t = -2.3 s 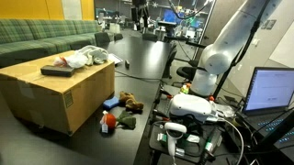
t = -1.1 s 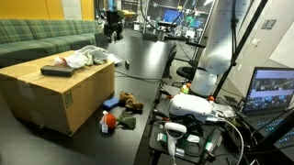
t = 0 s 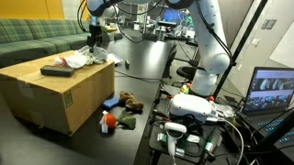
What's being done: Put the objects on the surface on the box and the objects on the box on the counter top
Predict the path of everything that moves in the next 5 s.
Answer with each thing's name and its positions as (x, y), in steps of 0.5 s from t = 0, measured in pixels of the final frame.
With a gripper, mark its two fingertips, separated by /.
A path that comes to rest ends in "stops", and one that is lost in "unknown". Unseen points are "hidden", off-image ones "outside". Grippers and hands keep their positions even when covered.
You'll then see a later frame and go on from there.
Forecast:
white cloth: (94, 55) (94, 56) (95, 55) (100, 52) (112, 47) (123, 57) (130, 69) (133, 80) (134, 83) stops
gripper: (99, 50)/(93, 52) (96, 55)/(90, 57) (96, 55)/(93, 56) (103, 52)/(102, 52) (115, 43)/(114, 43) (126, 55)/(125, 55) (134, 68)/(133, 68) (136, 69)/(132, 71) (135, 69)/(129, 72) (134, 76)/(128, 80) (136, 88)/(129, 93)

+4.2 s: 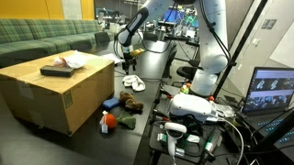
brown plush toy: (130, 102) (130, 102) (130, 102) (130, 102) (131, 102) (133, 102) (134, 94) (131, 73) (119, 56) (102, 49) (91, 55)
gripper: (135, 71)/(128, 74) (135, 81)/(129, 85) (135, 90)/(128, 96) (134, 94)/(127, 99) (135, 97)/(128, 103) (134, 100)/(130, 103) (135, 96)/(135, 96) (132, 75)/(132, 75) (119, 57)/(119, 57) (103, 51)/(103, 51) (91, 57)/(90, 57)

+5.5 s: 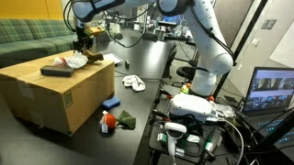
white and red plastic bag: (72, 61) (72, 61) (72, 61) (73, 61) (73, 62) (75, 61) (83, 54) (93, 45) (110, 48) (125, 67) (133, 81)
gripper: (89, 53)/(83, 55) (82, 42)/(71, 46) (74, 46)/(62, 50) (75, 55)/(64, 61) (77, 62)/(67, 68) (74, 64)/(69, 67) (76, 61)/(75, 62) (86, 48)/(85, 49) (108, 52)/(107, 52) (122, 71)/(121, 72) (129, 84)/(129, 84)

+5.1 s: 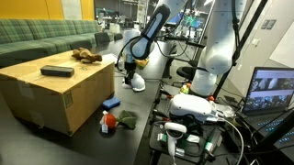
white and red plastic bag: (135, 83) (130, 91) (127, 96) stops
gripper: (130, 85)/(130, 86) (131, 84)/(128, 88) (128, 85)/(123, 91) (122, 95)/(118, 103) (116, 100)/(114, 109) (111, 104)/(110, 112) (111, 103)/(110, 111) (111, 103)/(109, 111) (110, 102)/(108, 110) (109, 105)/(108, 108) (110, 107)/(110, 107)

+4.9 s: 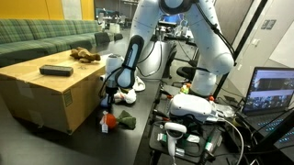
white and red plastic bag: (126, 96) (126, 96) (126, 96) (126, 96) (126, 96) (126, 96) (126, 96) (128, 96) (134, 95) (138, 95) (138, 95)
blue sponge: (107, 102) (107, 102) (107, 102) (107, 102) (107, 102) (107, 102) (108, 102) (111, 103) (119, 105) (124, 106) (124, 106)
gripper: (110, 107)/(110, 107) (112, 105)/(112, 105) (112, 96)/(111, 97) (113, 96)/(109, 101) (112, 96)/(105, 102) (111, 99)/(104, 105) (111, 100)/(104, 106) (113, 102)/(107, 109) (122, 104)/(117, 111) (129, 105)/(125, 113) (124, 101)/(119, 109)

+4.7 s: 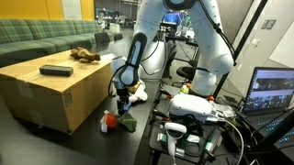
gripper: (127, 104)/(123, 112) (124, 99)/(118, 106) (129, 93)/(120, 99) (130, 99)/(118, 103) (135, 108)/(122, 113) (135, 111)/(122, 114) (134, 110)/(121, 113) (133, 108)/(120, 111) (131, 110)/(118, 113) (126, 102)/(114, 104) (122, 96)/(111, 98)

